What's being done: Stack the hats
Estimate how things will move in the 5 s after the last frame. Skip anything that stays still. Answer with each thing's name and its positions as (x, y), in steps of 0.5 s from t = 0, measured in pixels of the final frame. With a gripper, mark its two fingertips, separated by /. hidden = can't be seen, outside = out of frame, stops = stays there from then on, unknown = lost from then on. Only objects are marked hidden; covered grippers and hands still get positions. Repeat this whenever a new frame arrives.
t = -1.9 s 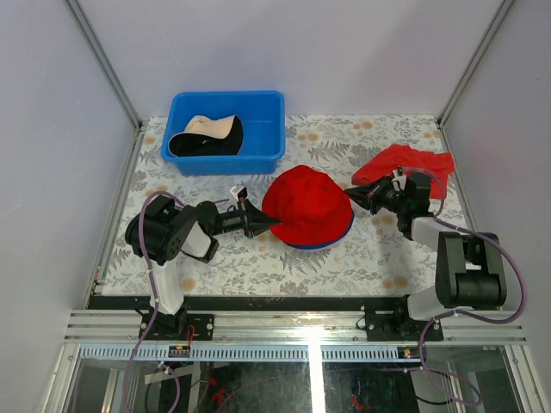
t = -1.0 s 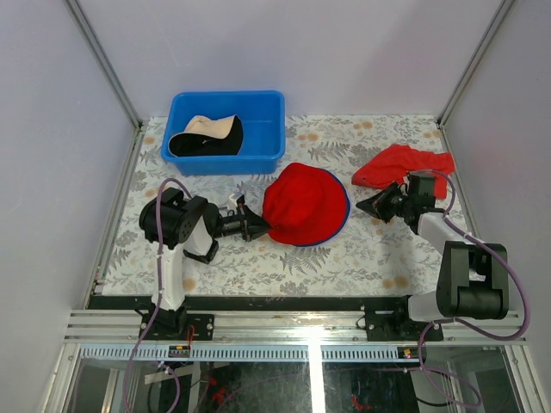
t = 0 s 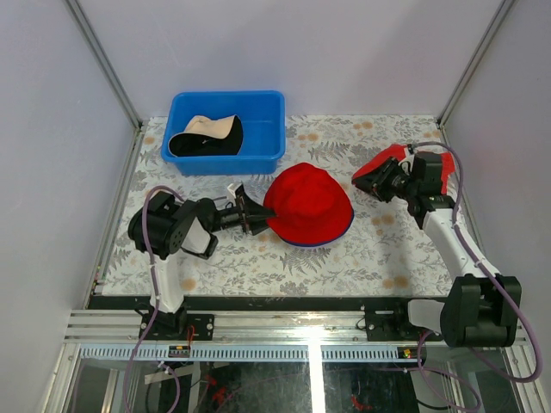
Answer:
beige bucket hat with black lining: (208, 137) (208, 137) (208, 137) (208, 137) (208, 137) (208, 137) (208, 137) (208, 137) (209, 136) (210, 135) (217, 131)
robot's left gripper: (277, 217)/(276, 211) (253, 212)/(251, 205) (252, 169)/(253, 165) (277, 190)/(278, 186) (278, 197)/(280, 193) (257, 180)/(259, 176) (214, 122)/(222, 113) (200, 143)/(207, 131) (198, 138)/(202, 125) (189, 137)/(192, 124) (195, 118)/(195, 118)
robot's right gripper: (354, 180)/(357, 184) (342, 185)/(345, 189) (343, 199)/(346, 202) (336, 209)/(339, 212) (336, 208)/(340, 211) (340, 201)/(344, 204) (342, 193)/(357, 200) (355, 190)/(370, 198) (365, 189)/(381, 199) (367, 186)/(383, 196) (369, 186)/(385, 195)

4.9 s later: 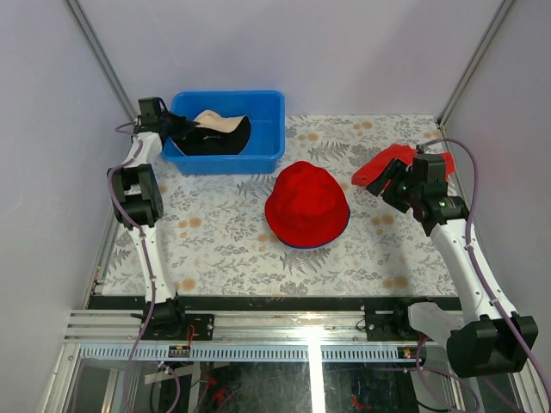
beige bucket hat with black lining: (214, 133) (244, 118) (274, 104) (286, 108) (285, 114) (296, 123) (315, 134) (335, 145) (337, 160) (322, 178) (307, 193)
robot's left gripper: (194, 123)/(194, 123) (199, 58)/(199, 58) (253, 57)/(253, 57) (266, 66)/(265, 66) (270, 73)/(270, 73) (277, 80)/(277, 80) (292, 84)/(292, 84) (312, 104)/(312, 104) (302, 154)/(302, 154) (277, 176)/(277, 176) (273, 205)/(273, 205)
robot's right gripper: (369, 187)/(384, 196) (356, 137)/(370, 143) (336, 92)/(347, 94) (335, 65)/(343, 70) (326, 82)/(334, 88) (318, 92)/(323, 94) (330, 90)/(330, 90) (362, 88)/(362, 88) (351, 128)/(351, 128) (316, 150)/(316, 150) (304, 175)/(304, 175)

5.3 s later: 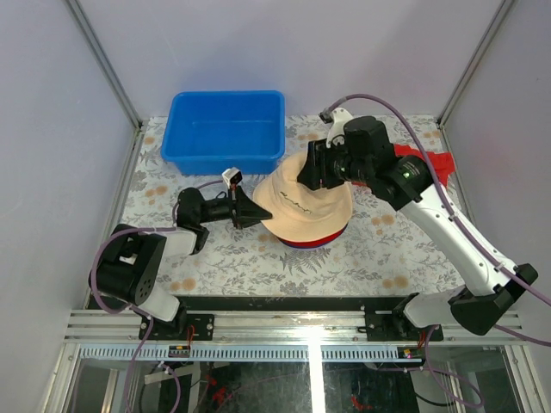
beige bucket hat with black lining: (304, 199) (304, 197) (304, 197) (304, 196) (304, 195) (304, 194) (304, 195) (306, 201) (307, 206) stops
robot's left gripper: (273, 214)/(273, 214) (271, 210)/(271, 210) (269, 205)/(269, 205) (269, 207)/(269, 207) (270, 204)/(270, 204) (271, 203)/(271, 203) (271, 201)/(271, 201) (270, 207)/(270, 207) (270, 217)/(270, 217) stops
robot's right gripper: (298, 178)/(311, 173) (351, 148)/(371, 149) (350, 173)/(359, 181) (346, 172)/(353, 181) (343, 175)/(348, 183) (341, 177)/(343, 182) (342, 182)/(342, 182) (349, 194)/(349, 194) (351, 198)/(351, 198) (351, 202)/(351, 202) (356, 203)/(360, 206)

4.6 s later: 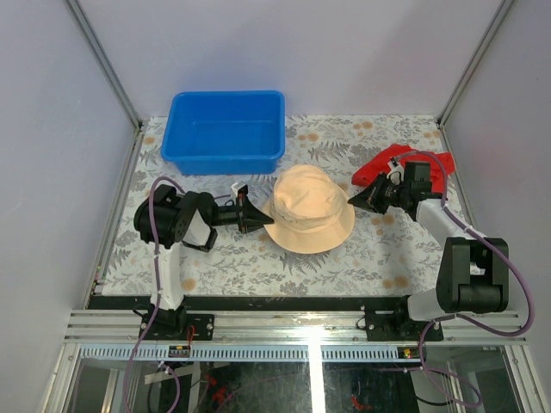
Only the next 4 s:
robot's left gripper: (273, 219)/(273, 219) (273, 219)/(273, 216) (264, 221)/(264, 217) (224, 167)/(229, 162) (168, 201)/(197, 194) (177, 229)/(205, 229) (159, 224)/(188, 218) stops
robot's right gripper: (351, 202)/(351, 202) (358, 203)/(367, 210) (365, 207)/(376, 215) (374, 211)/(399, 223) (367, 225)/(393, 234) (367, 223)/(393, 233) (382, 229)/(410, 233) (376, 233)/(404, 230) (383, 230)/(412, 231)

